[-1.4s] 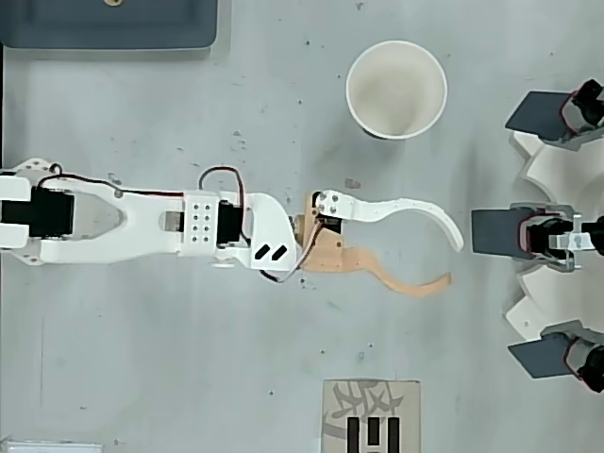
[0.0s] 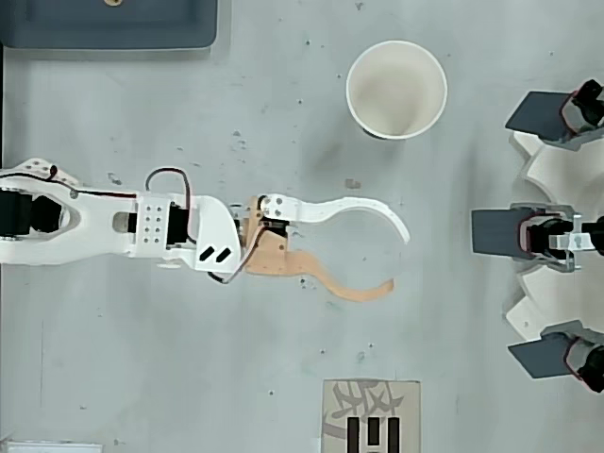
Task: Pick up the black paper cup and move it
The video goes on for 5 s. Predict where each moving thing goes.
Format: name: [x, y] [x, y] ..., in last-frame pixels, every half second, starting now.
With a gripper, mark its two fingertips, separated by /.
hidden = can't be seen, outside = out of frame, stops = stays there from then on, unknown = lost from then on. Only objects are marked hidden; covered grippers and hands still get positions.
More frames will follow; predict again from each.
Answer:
gripper: [370, 250]/[370, 241] [334, 246]/[336, 226] [296, 243]/[299, 196] [278, 224]/[278, 157] [292, 192]/[285, 114] [333, 167]/[320, 89] [367, 153]/[353, 77] [394, 136]/[378, 60] [396, 118]/[377, 45] [406, 114]/[392, 65] [408, 114]/[400, 86]

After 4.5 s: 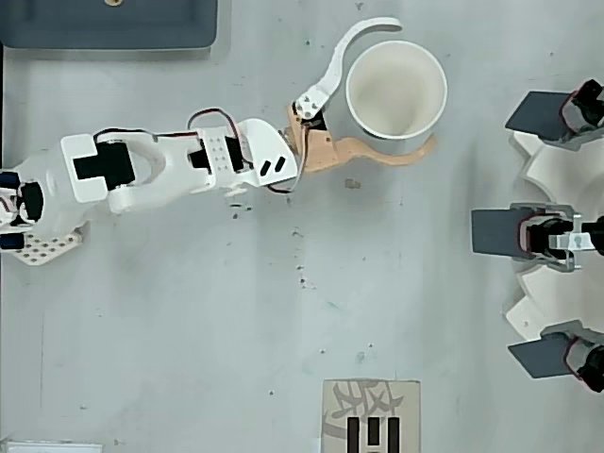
paper cup with white interior: [396, 91] [401, 94] [395, 104] [383, 120] [354, 145] [333, 170] [327, 195] [321, 220] [342, 232] [376, 235] [395, 238]
gripper: [406, 114]/[392, 65] [408, 114]/[400, 86] [407, 114]/[404, 103] [387, 126]/[384, 116] [358, 156]/[357, 147] [333, 174]/[331, 165] [316, 191]/[315, 182] [315, 222]/[315, 213] [345, 232]/[346, 223] [379, 234]/[379, 224] [403, 234]/[404, 225]

